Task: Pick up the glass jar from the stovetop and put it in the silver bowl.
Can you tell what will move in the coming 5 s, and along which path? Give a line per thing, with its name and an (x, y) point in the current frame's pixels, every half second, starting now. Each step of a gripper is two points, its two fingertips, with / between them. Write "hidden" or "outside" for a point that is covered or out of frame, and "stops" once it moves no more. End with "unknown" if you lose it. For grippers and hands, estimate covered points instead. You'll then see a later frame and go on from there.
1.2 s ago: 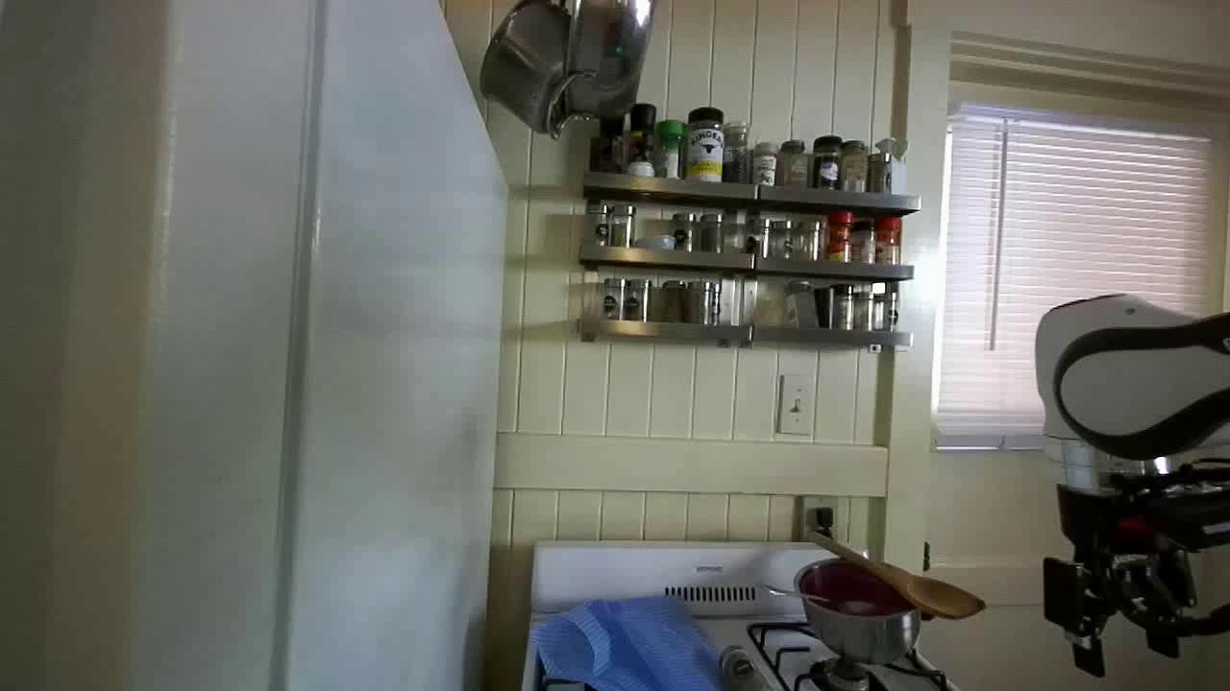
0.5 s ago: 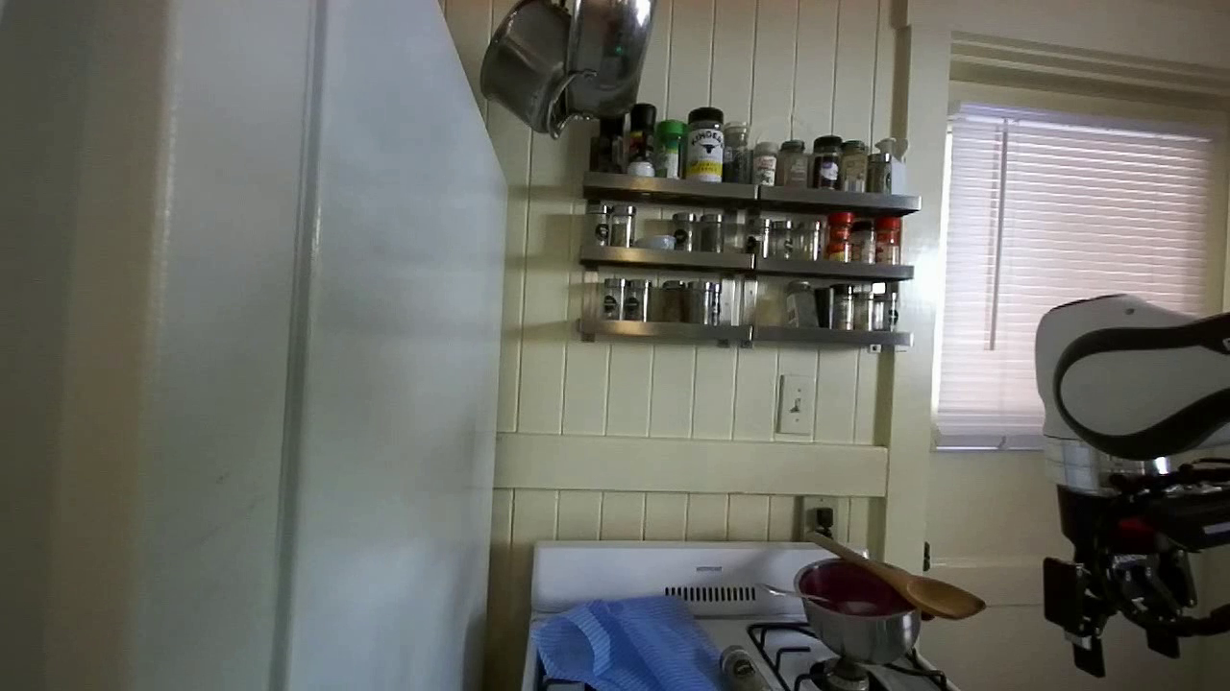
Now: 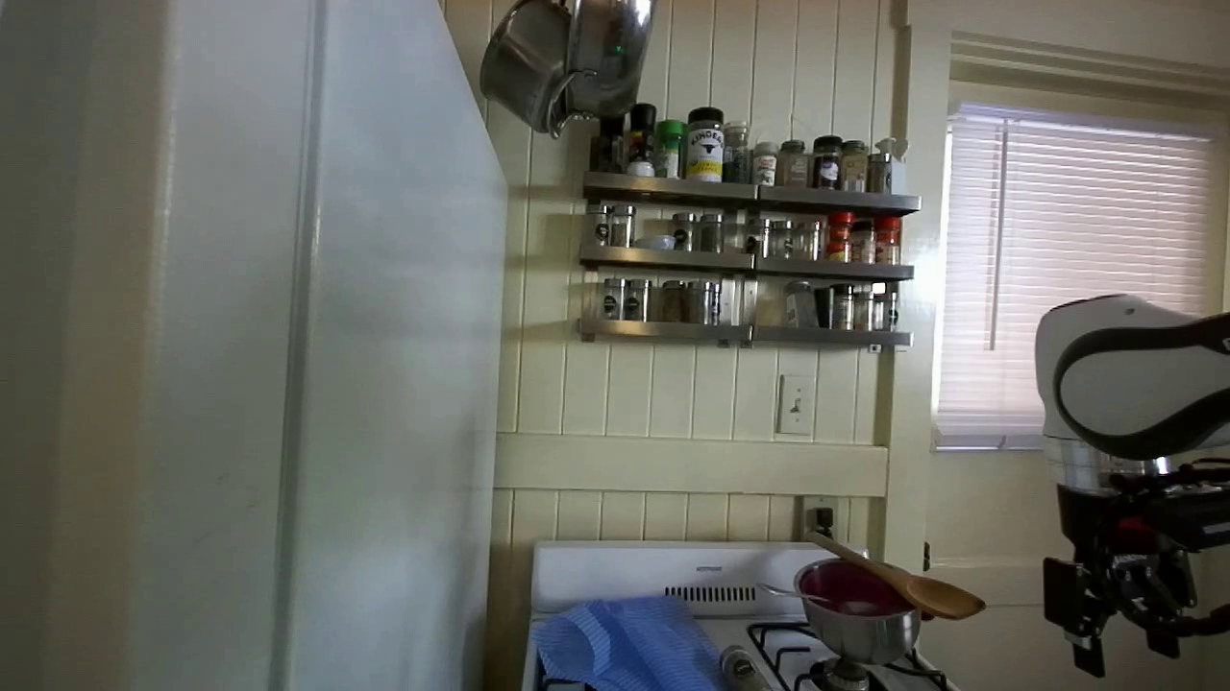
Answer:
gripper: (1159, 653)/(1093, 672) (1159, 653)/(1093, 672) (1158, 653)/(1091, 672) (1093, 618)/(1029, 631) (1022, 569)/(967, 580) (927, 563)/(865, 572) (902, 570)/(841, 578) (841, 613)/(779, 611) (771, 643)/(711, 642) (765, 666)/(705, 664) outside

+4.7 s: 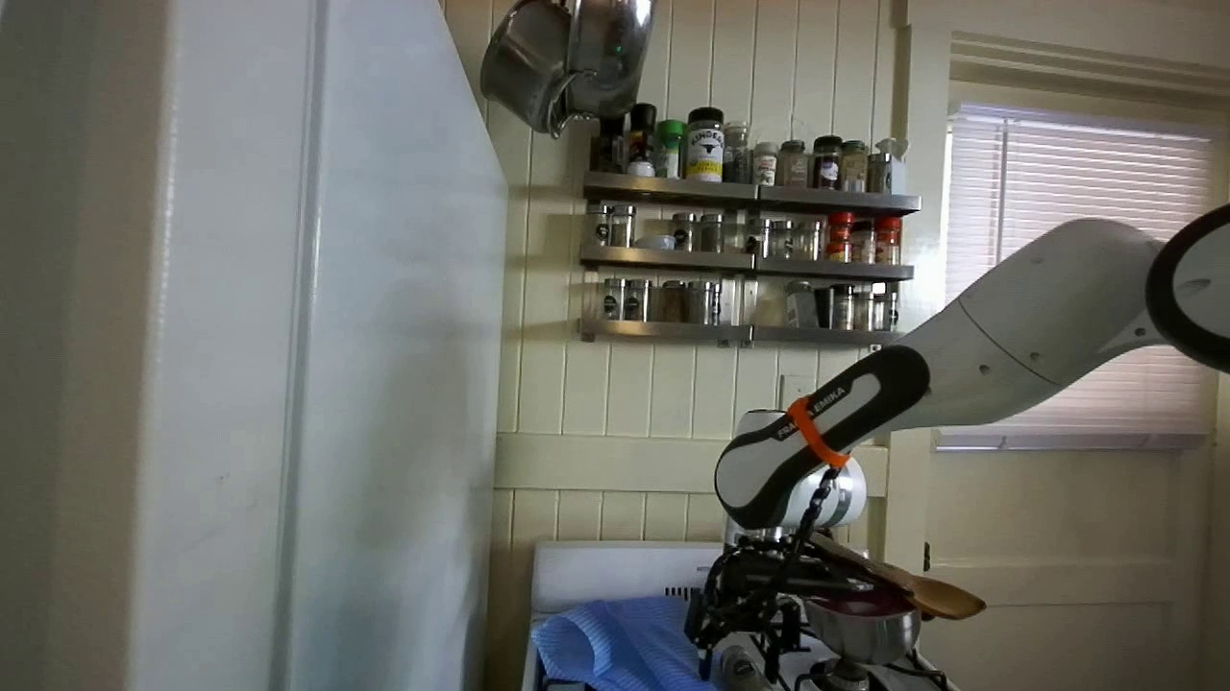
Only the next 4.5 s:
glass jar: (744, 674) (746, 674) (757, 647) (807, 620) (857, 593) (868, 576) (852, 578) (839, 590) (850, 598) (853, 603)
gripper: (767, 679)/(706, 677) outside (768, 655)/(736, 654) (776, 622)/(746, 627) (863, 591)/(831, 594) (883, 582)/(851, 583) (868, 583)/(838, 586) (851, 597)/(822, 602) (870, 606)/(833, 613) (878, 595)/(821, 606)

